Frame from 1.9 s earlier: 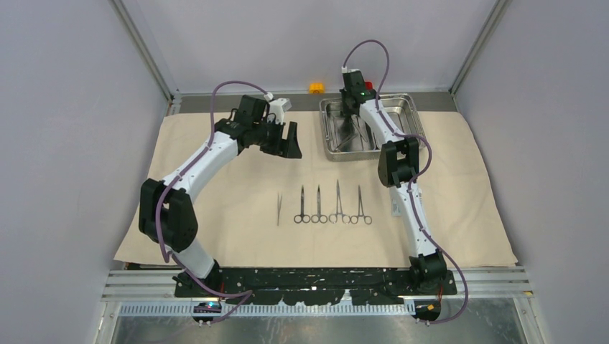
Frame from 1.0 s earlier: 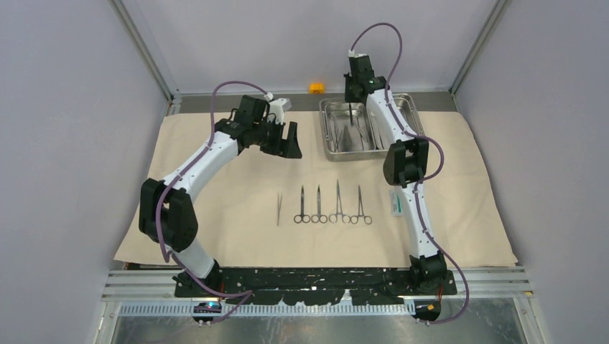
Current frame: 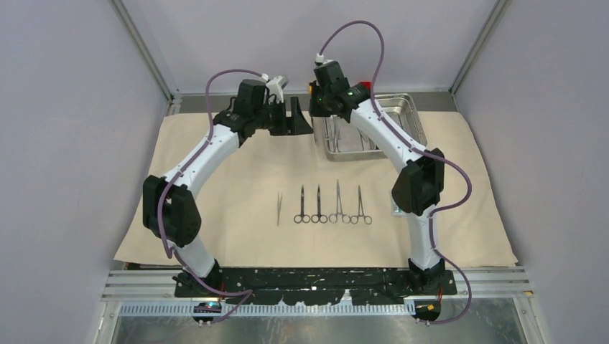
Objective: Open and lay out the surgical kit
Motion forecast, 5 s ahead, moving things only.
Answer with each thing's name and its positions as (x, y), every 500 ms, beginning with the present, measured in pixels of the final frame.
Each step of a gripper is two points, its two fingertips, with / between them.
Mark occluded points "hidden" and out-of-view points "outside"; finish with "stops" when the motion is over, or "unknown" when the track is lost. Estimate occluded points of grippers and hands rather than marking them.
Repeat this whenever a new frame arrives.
dark metal scalpel handle: (315, 128) (312, 131) (310, 133) (311, 134) (309, 136) (287, 162) (253, 188) (237, 197) (228, 201) (222, 204) (221, 204)
robot's left gripper: (296, 131)/(312, 130) (301, 137)/(315, 132) (310, 137)/(318, 132) (312, 133)/(316, 131) (311, 133)/(312, 133) (297, 155)/(297, 155) (254, 189)/(254, 188) (232, 197)/(233, 197) (224, 203)/(224, 203) stops
robot's right gripper: (312, 112)/(312, 112) (306, 115)/(306, 115) (307, 115)/(307, 115) (307, 118)/(307, 118) (307, 118)/(307, 118) (300, 120)/(314, 120) (313, 133)/(326, 130) (328, 142)/(342, 138) (328, 155)/(340, 150) stops

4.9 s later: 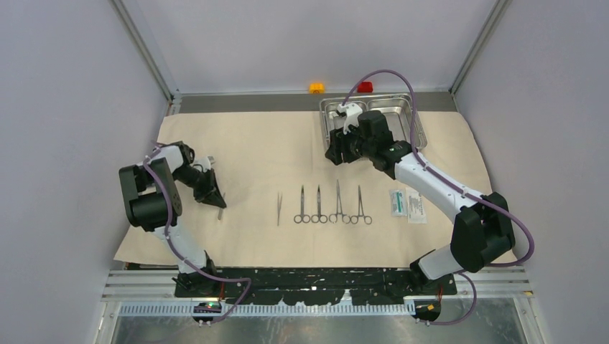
robot's left gripper: (224, 206)/(225, 205) (222, 205)/(223, 205) (219, 208)/(222, 206) (216, 208)/(220, 206) (219, 208)/(222, 207) (218, 208)/(221, 207) (219, 208)/(221, 207) (219, 206)/(221, 206) (219, 203)/(222, 203) (213, 188)/(218, 189) (212, 153)/(232, 155)
robot's right gripper: (327, 155)/(339, 149) (327, 155)/(339, 150) (327, 155)/(338, 150) (326, 156)/(338, 150) (327, 155)/(338, 150) (327, 155)/(339, 150) (328, 155)/(339, 150) (328, 156)/(340, 151) (329, 156)/(340, 151) (329, 157)/(340, 152) (348, 131)/(362, 128)

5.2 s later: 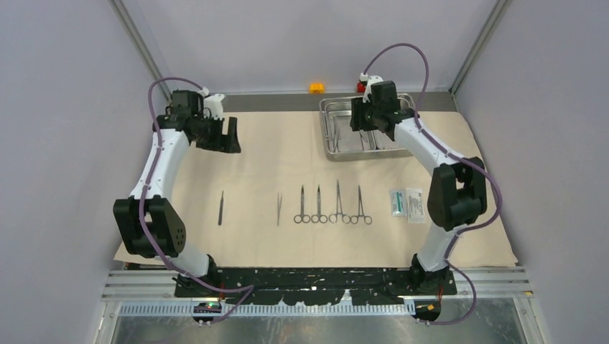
robot's left gripper: (220, 147)/(240, 150) (244, 143)/(262, 149) (253, 140)/(269, 147) (260, 140)/(276, 148) stops
robot's right gripper: (351, 125)/(364, 123) (345, 118)/(355, 116) (347, 117)/(356, 116) (351, 117)/(356, 116) (353, 116)/(354, 115) (353, 112)/(353, 112) stops

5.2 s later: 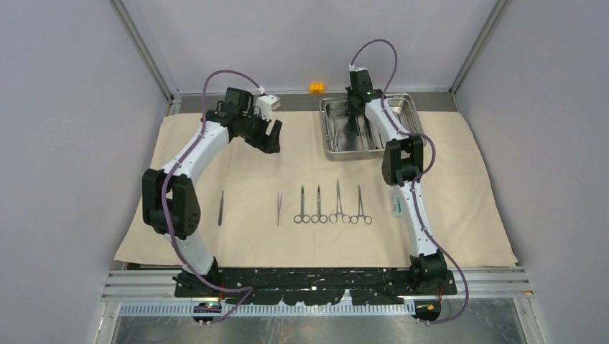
slim steel scalpel handle: (360, 133) (357, 128) (354, 118) (352, 122) (349, 126) stops
robot's left gripper: (265, 141)/(280, 150) (273, 131)/(287, 138) (285, 125)/(300, 130) (287, 128)/(302, 132) (286, 135)/(300, 139) stops

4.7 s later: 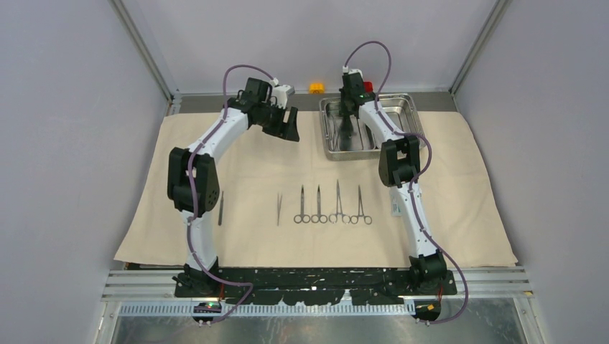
slim steel scalpel handle: (347, 127) (347, 127) (351, 117) (351, 111) (341, 116) (333, 123) (328, 129) (327, 131) (327, 132) (327, 133) (309, 145)
robot's left gripper: (285, 135)/(299, 139) (285, 134)/(299, 139) (287, 122)/(302, 127) (297, 122)/(311, 124) (312, 127)/(325, 124) (321, 130)/(333, 125) (326, 130)/(333, 126) (329, 130)/(332, 128) (329, 131)/(332, 129) (329, 133)/(331, 131) (324, 139)/(324, 139)
robot's right gripper: (345, 111)/(346, 111) (347, 112)/(347, 112) (349, 102)/(349, 102) (351, 93)/(351, 93) (342, 97)/(342, 97) (328, 112)/(328, 112) (327, 111)/(327, 111) (326, 113)/(326, 113) (326, 114)/(326, 114) (327, 116)/(327, 116) (322, 116)/(328, 117)

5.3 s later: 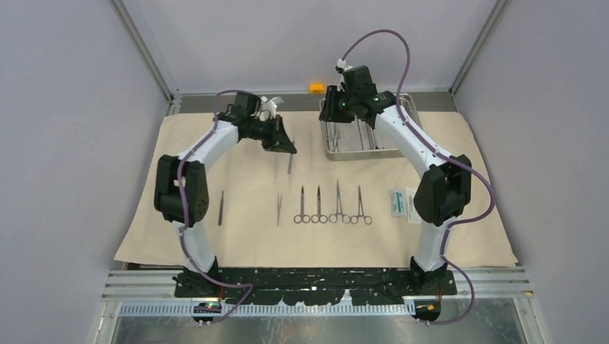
slim steel scalpel handle: (290, 156) (227, 183) (211, 202) stops
robot's left gripper: (296, 151)/(296, 151) (232, 181)/(232, 181) (216, 200)/(216, 200) (215, 206)/(216, 205) (215, 204)/(216, 203) stops
robot's right gripper: (320, 118)/(329, 119) (316, 143)/(324, 142) stops

